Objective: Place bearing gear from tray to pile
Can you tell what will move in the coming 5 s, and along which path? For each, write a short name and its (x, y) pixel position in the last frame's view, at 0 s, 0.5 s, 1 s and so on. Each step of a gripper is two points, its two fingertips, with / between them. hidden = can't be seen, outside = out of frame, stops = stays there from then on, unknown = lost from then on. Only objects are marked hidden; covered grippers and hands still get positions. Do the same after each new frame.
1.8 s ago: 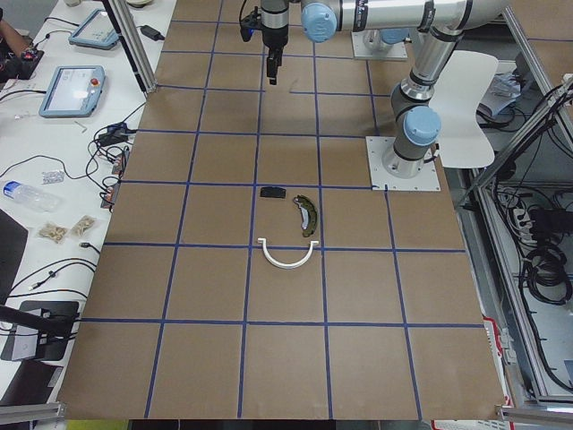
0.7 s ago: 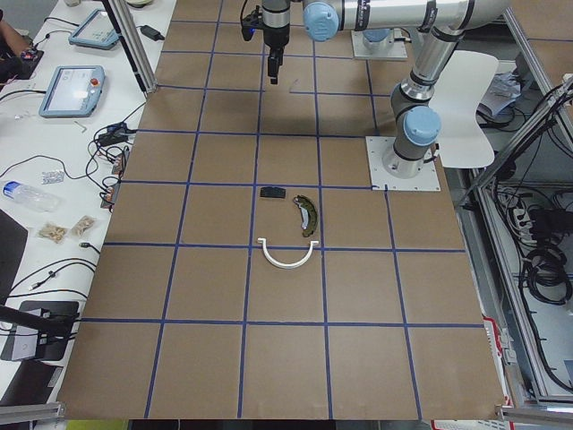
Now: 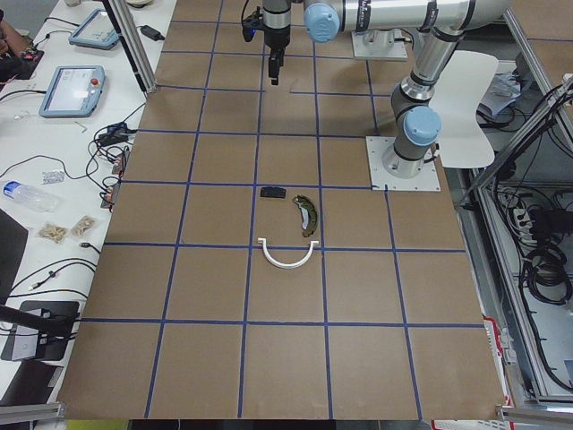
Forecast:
robot's right gripper: outside outside outside outside outside outside outside (260, 24)/(259, 20) (279, 75)/(279, 71) (288, 97)/(289, 94) (272, 76)/(277, 66)

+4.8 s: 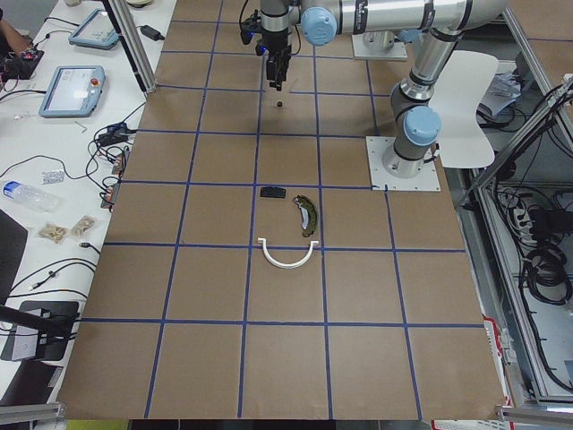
small black bearing gear: (279, 104) (279, 104) (279, 104) (279, 104) (279, 104) (279, 104) (279, 104) (273, 113) (264, 128) (258, 149) (270, 201)
robot's left gripper: (273, 88)/(278, 70) (268, 91)/(273, 74) (268, 95)/(271, 78) (265, 101)/(269, 86) (270, 108)/(274, 94) (274, 110)/(278, 97) (279, 112)/(282, 103) (278, 108)/(280, 104) (267, 111)/(268, 107) (258, 153)/(259, 148) (271, 202)/(272, 197)
robot's right gripper: (281, 91)/(284, 83) (261, 44)/(266, 33) (262, 3)/outside outside outside outside outside outside stops

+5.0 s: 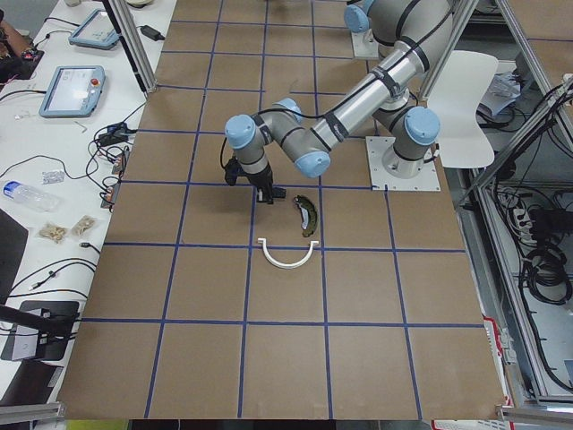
small black bearing gear: (269, 201) (273, 215) (277, 228) stops
small black bearing gear: hidden hidden hidden (261, 14) hidden hidden hidden (286, 99) stops
robot's left gripper: (270, 200)/(271, 195) (280, 223)/(280, 217) (279, 228)/(279, 222) (278, 231)/(278, 220) (266, 222)/(268, 201) (254, 192)/(256, 170) (249, 171)/(253, 149) (244, 145)/(249, 125) (254, 110)/(258, 93) (269, 95)/(270, 78) (280, 101)/(281, 85)
robot's right gripper: outside outside outside (262, 15)/(262, 13) (275, 53)/(275, 49) (290, 82)/(290, 79) (285, 94)/(286, 88) (262, 42)/(261, 29) outside outside outside

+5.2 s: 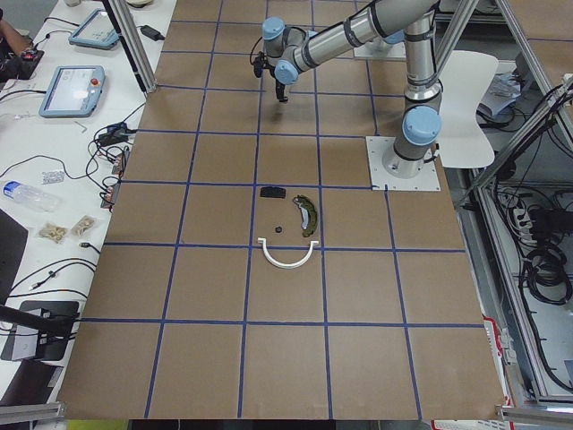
small black bearing gear: (286, 99) (285, 99) (284, 99) (284, 99) (270, 109) (255, 120) (260, 149) (267, 178) (273, 208) (277, 219) (280, 222)
robot's left gripper: (283, 102)/(284, 87) (286, 104)/(287, 92) (287, 105)/(288, 95) (284, 101)/(285, 97) (268, 98)/(268, 94) (257, 122)/(258, 117) (263, 169)/(264, 163) (272, 200)/(272, 194) (276, 215)/(276, 210) (279, 222)/(279, 217) (282, 225)/(282, 219)

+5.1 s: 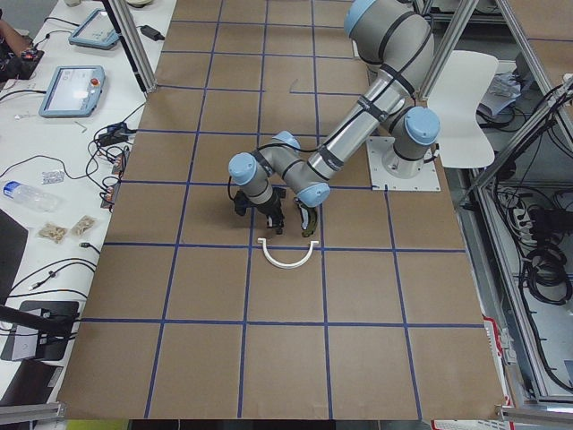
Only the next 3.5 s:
robot's left gripper: (282, 226)/(282, 219) (279, 229)/(280, 213) (269, 214)/(271, 195) (259, 167)/(261, 145) (259, 105)/(262, 86) (269, 79)/(271, 62) (272, 75)/(273, 58) (275, 78)/(277, 61)

